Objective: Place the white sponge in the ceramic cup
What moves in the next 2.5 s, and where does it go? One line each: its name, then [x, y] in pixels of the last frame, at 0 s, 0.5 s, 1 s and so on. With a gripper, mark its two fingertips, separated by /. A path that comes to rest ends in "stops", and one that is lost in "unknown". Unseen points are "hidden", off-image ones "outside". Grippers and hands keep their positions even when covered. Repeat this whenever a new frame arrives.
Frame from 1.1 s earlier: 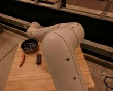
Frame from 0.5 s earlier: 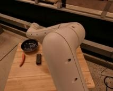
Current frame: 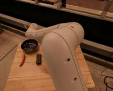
robot's right gripper: [47, 48]/[54, 46] [45, 49]/[56, 45] [45, 49]/[55, 45] [45, 48]/[56, 44] [44, 44]/[55, 41] [44, 44]/[55, 41]

